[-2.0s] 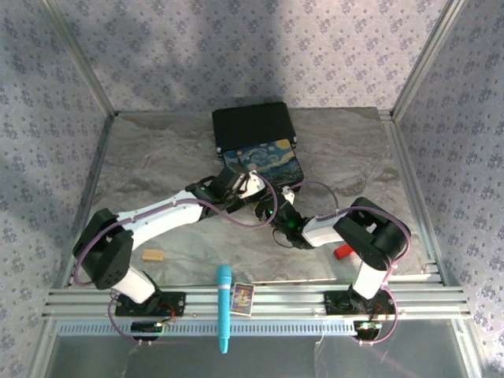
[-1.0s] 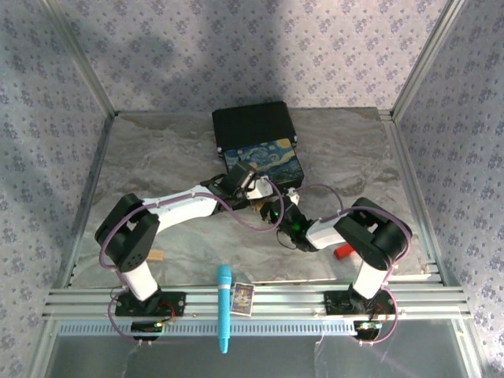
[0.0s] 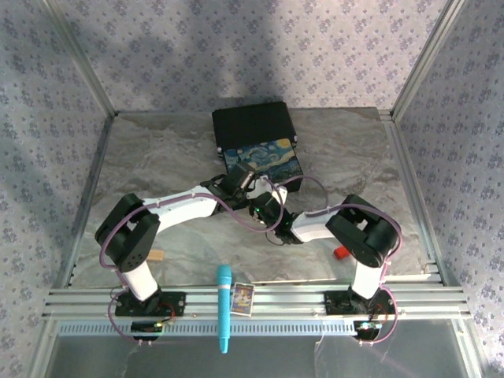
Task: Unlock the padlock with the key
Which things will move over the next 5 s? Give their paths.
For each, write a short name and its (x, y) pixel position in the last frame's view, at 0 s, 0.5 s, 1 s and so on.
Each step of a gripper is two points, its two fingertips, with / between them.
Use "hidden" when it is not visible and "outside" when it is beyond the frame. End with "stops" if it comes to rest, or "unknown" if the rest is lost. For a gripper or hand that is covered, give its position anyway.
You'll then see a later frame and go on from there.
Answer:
brass padlock: (258, 207) (258, 202) (259, 202) (261, 201) (262, 201) (263, 201) (263, 199) (263, 198) (262, 197) stops
robot's right gripper: (256, 204)/(263, 207) (262, 204)/(262, 204) (263, 205)/(263, 205) (265, 204)/(265, 204) (266, 205)/(266, 205) (265, 200)/(265, 200) (269, 198)/(269, 199) (272, 198)/(272, 199) (261, 196)/(270, 202) (260, 197)/(268, 200) (264, 196)/(264, 196)

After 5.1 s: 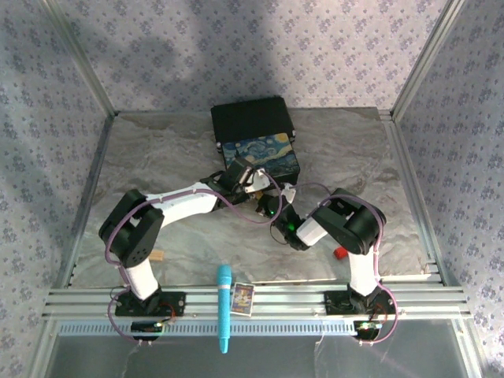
robot's left gripper: (241, 178)/(245, 189) (242, 175)/(246, 189) (241, 176)/(244, 187) (241, 176)/(244, 187) (241, 177)/(244, 187) (242, 176)/(245, 187) (240, 176)/(244, 186) (239, 175)/(245, 186) (223, 146)/(243, 161) (216, 149)/(235, 162) (231, 159)/(242, 176)
robot's right gripper: (264, 197)/(264, 197) (260, 195)/(260, 195) (261, 195)/(262, 195) (265, 195)/(265, 195) (270, 192)/(270, 192) (256, 191)/(264, 197) (252, 191)/(264, 197) (249, 197)/(270, 202) (245, 204)/(271, 205) (245, 201)/(263, 201) (251, 198)/(256, 198)

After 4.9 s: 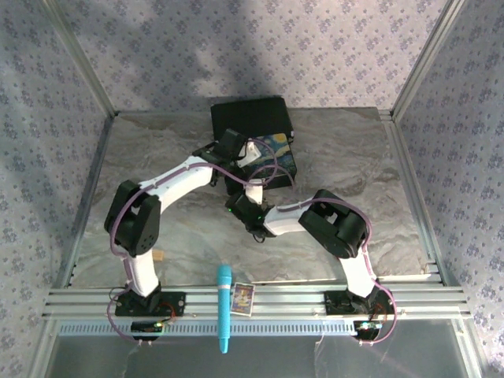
brass padlock: hidden (256, 193) (257, 192) (257, 192) (256, 193) (255, 193) (256, 193) (257, 193) (269, 191) (277, 204) (284, 218)
small silver key: hidden hidden (250, 199) (250, 199) (250, 199) (250, 200) (251, 199) (253, 199) hidden hidden (280, 230)
robot's left gripper: (230, 158)/(242, 175) (238, 162)/(244, 176) (239, 163)/(244, 176) (239, 163)/(245, 176) (239, 164)/(245, 176) (238, 163)/(244, 175) (238, 163)/(244, 176) (238, 164)/(244, 176) (238, 164)/(243, 176) (237, 162)/(244, 175) (230, 155)/(245, 173)
robot's right gripper: (251, 199)/(256, 199) (256, 197)/(259, 198) (272, 193)/(273, 193) (262, 192)/(272, 196) (255, 188)/(267, 192) (256, 190)/(258, 191) (257, 191)/(258, 191) (260, 187)/(261, 188) (268, 184)/(269, 185) (271, 194)/(271, 195) (277, 214)/(278, 215)

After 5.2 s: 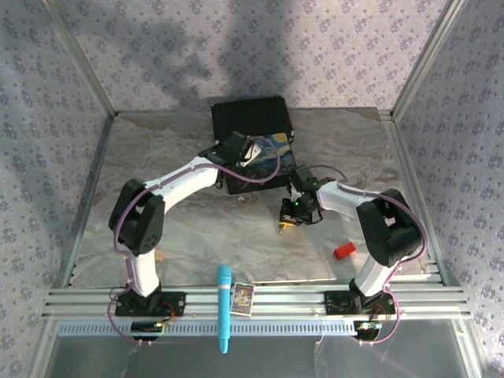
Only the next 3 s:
brass padlock: (287, 224) (294, 229) (301, 235) stops
small silver key: (280, 230) (291, 237) (302, 245) stops
robot's left gripper: (227, 158)/(245, 175) (217, 161)/(239, 174) (195, 153)/(223, 162) (148, 174)/(177, 173) (139, 184)/(167, 181) (136, 184)/(163, 180) (136, 182)/(163, 178)
robot's right gripper: (284, 223)/(285, 223) (295, 233)/(308, 234) (291, 218)/(318, 219) (326, 180)/(356, 180) (348, 188)/(375, 193) (339, 181)/(365, 184) (337, 180)/(364, 182)

